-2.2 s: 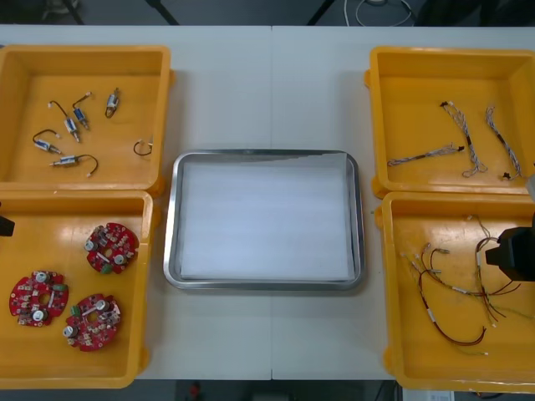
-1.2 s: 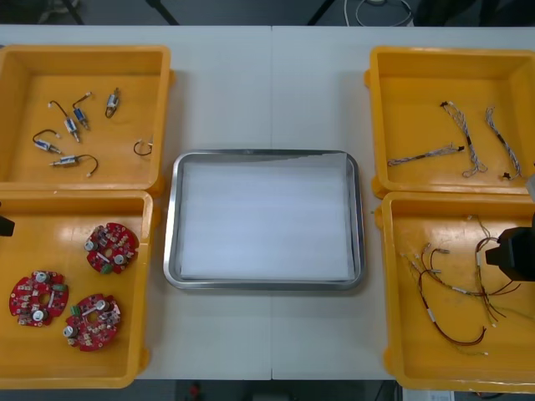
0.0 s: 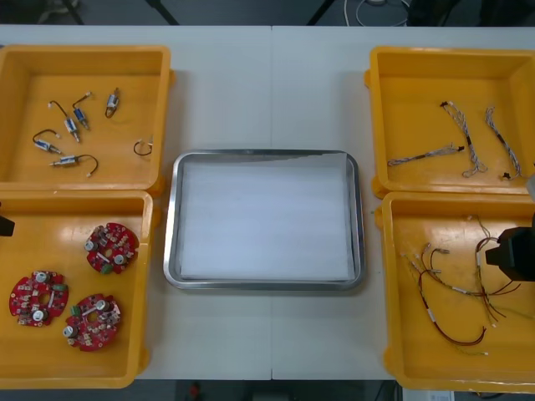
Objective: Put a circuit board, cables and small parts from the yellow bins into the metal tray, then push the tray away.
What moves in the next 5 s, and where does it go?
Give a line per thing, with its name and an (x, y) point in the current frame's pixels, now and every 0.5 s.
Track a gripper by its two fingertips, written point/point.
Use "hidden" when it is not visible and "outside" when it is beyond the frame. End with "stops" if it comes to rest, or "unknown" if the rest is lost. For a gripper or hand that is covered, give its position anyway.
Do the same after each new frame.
red round circuit board: (38, 298) (38, 298) (38, 298) (38, 298) (38, 298) (38, 298) (38, 298) (38, 298) (38, 298) (27, 297) (12, 298)
multicolored wire harness: (484, 271) (484, 271) (484, 271) (484, 271) (484, 271) (484, 271) (484, 271) (484, 271) (484, 271) (485, 271) (503, 272)
robot's left gripper: (12, 230)/outside (12, 230)/outside (12, 230)/outside (17, 239)/outside (34, 247)/(2, 249) (51, 260)/(21, 262) (60, 268)/(31, 270) (60, 271)/(31, 272) (62, 274)/(34, 275) (53, 273)/(44, 274) (43, 279)/(33, 279)
robot's right gripper: (487, 259)/(519, 260) (487, 259)/(519, 260) (487, 259)/(519, 260) (495, 253)/(529, 254) (507, 258)/outside (490, 249)/(520, 253) (481, 255)/(510, 258) (472, 262)/(499, 266) (462, 267)/(488, 272) (475, 270)/(475, 270) (490, 269)/(490, 269)

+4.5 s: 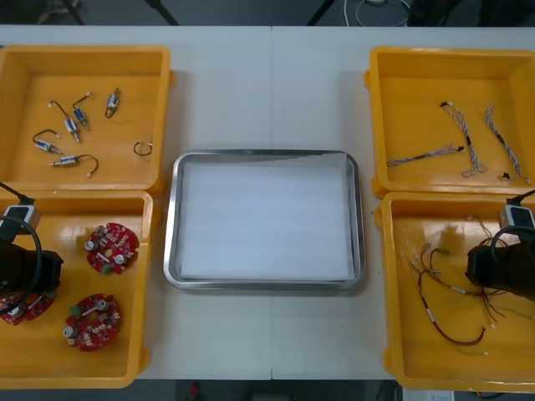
red round circuit board: (27, 297) (12, 298) (11, 273) (32, 239) (97, 238) (163, 236) (189, 243) (202, 251) stops
multicolored wire harness: (485, 271) (503, 272) (511, 261) (510, 243) (499, 238) (487, 232) (486, 231) (487, 231) (483, 229) (452, 214) (368, 189)
robot's left gripper: (53, 273)/(44, 274) (43, 279)/(33, 279) (25, 254)/(15, 254) (67, 215)/(57, 212) (138, 210)/(128, 209) (201, 222)/(192, 220) (215, 229)/(207, 227) (229, 234)/(204, 230) (232, 234)/(206, 230) (207, 210)/(177, 208) (144, 148)/(111, 153)
robot's right gripper: (475, 270)/(475, 270) (490, 269)/(490, 269) (519, 262)/(519, 262) (507, 244)/(508, 244) (492, 241)/(493, 240) (480, 232)/(481, 232) (480, 232)/(481, 232) (480, 232)/(481, 232) (480, 232)/(481, 231) (447, 215)/(447, 215) (361, 188)/(361, 188)

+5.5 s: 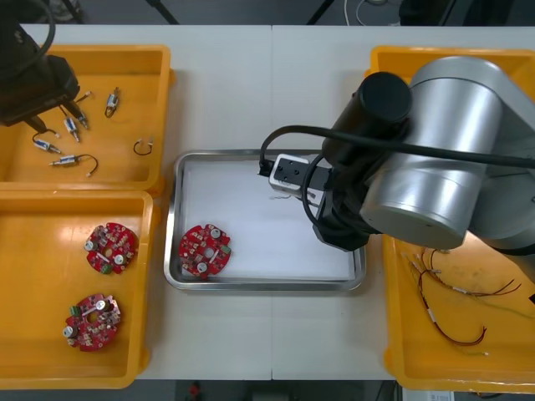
multicolored wire harness: (330, 219) (298, 239) (291, 242) stops
small solenoid with black lead: (45, 143) (45, 143) (45, 143) (45, 143) (45, 143) (46, 143) (47, 144) (45, 130) (70, 120) (132, 145) (207, 186)
robot's left gripper: (77, 116)/(47, 130) (51, 111)/(24, 125) (49, 124)/(25, 137) (40, 134)/(15, 147) (51, 131)/(29, 144) (57, 140)/(34, 151) (50, 144)/(43, 148) (46, 133)/(38, 138) (72, 119)/(62, 121) (143, 143)/(133, 146) (214, 186)/(205, 187)
robot's right gripper: (331, 213)/(331, 213) (295, 234)/(295, 233) (295, 250)/(296, 248) (296, 260)/(303, 234) (321, 218)/(333, 192) (354, 156)/(375, 133) (424, 130)/(452, 113) (463, 131)/(493, 122) (477, 148)/(505, 144) (480, 137)/(507, 133) (486, 131)/(511, 124)

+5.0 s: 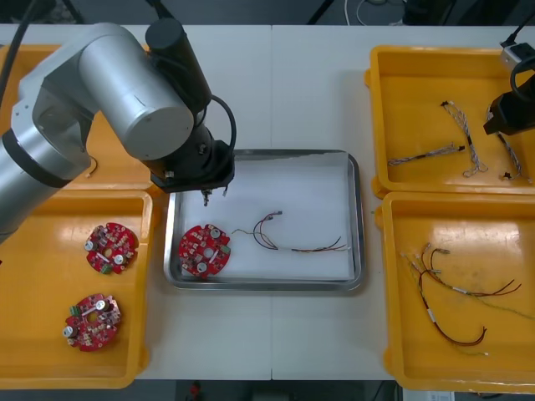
small solenoid with black lead: (207, 186) (214, 196) (219, 198) stops
robot's left gripper: (214, 186)/(205, 187) (217, 195)/(209, 196) (226, 196)/(200, 197) (229, 197)/(202, 197) (199, 162)/(169, 166) (126, 133)/(93, 137) (97, 124)/(67, 132) (82, 136)/(55, 147) (78, 134)/(55, 149) (80, 149)/(59, 164) (83, 160)/(62, 174)
robot's right gripper: (486, 131)/(511, 124) (483, 134)/(508, 127) (489, 136)/(514, 130) (491, 140)/(517, 134) (491, 144)/(516, 139) (491, 142)/(516, 137) (489, 137)/(514, 132) (485, 141)/(510, 137) (491, 141)/(500, 140) (495, 142)/(495, 142) (501, 132)/(501, 132)

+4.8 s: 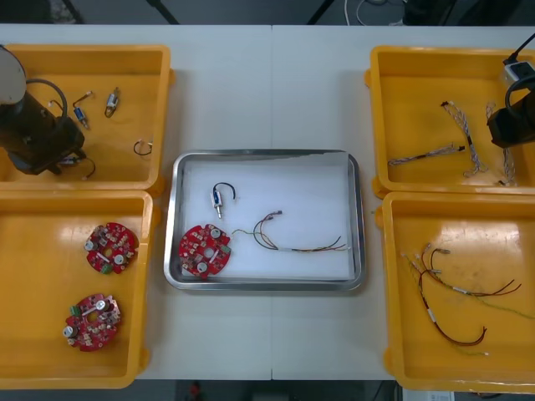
gray twisted cable bundle: (502, 144) (493, 129) (483, 115) (404, 152) (329, 170) (296, 181) (295, 190) stops
small solenoid with black lead: (72, 161) (68, 162) (64, 163) (74, 144) (85, 134) (96, 131) (100, 130) (100, 130) (107, 131) (134, 141) (175, 160)
robot's left gripper: (83, 157)/(62, 171) (77, 164)/(70, 169) (76, 164)/(69, 168) (90, 144)/(81, 147) (100, 137)/(91, 139) (115, 134)/(105, 136) (117, 135)/(107, 136) (117, 135)/(107, 136) (119, 133)/(109, 135) (157, 145)/(147, 145) (224, 170)/(214, 170)
robot's right gripper: (498, 138)/(498, 138) (506, 126)/(506, 126) (479, 112)/(479, 112) (405, 140)/(405, 140) (323, 171)/(323, 170) (288, 174)/(288, 173) (290, 191)/(290, 191) (291, 203)/(292, 177) (315, 189)/(321, 161) (330, 135)/(355, 116) (395, 137)/(426, 134)

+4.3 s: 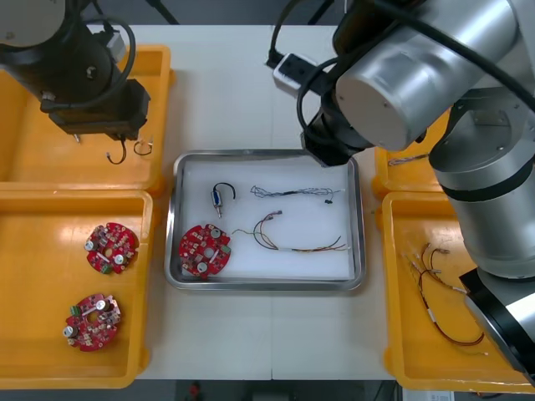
small solenoid with black lead: (117, 133) (159, 152) (200, 172) (242, 191) stops
robot's left gripper: (134, 137)/(124, 138) (200, 160)/(191, 160) (239, 185)/(230, 184) (250, 193)/(225, 191) (245, 193)/(218, 190) (200, 155)/(170, 154) (107, 158)/(77, 155) (39, 185)/(7, 185) (15, 210)/outside stops
robot's right gripper: (315, 148)/(335, 122) (367, 136)/(397, 127) (435, 149)/(466, 148) (487, 192)/(521, 197) (499, 233)/(533, 238) (491, 239)/(526, 243) (445, 238)/(475, 234) (359, 249)/(384, 230) (307, 266)/(326, 240) (270, 286)/(278, 256) (263, 299)/(268, 270)

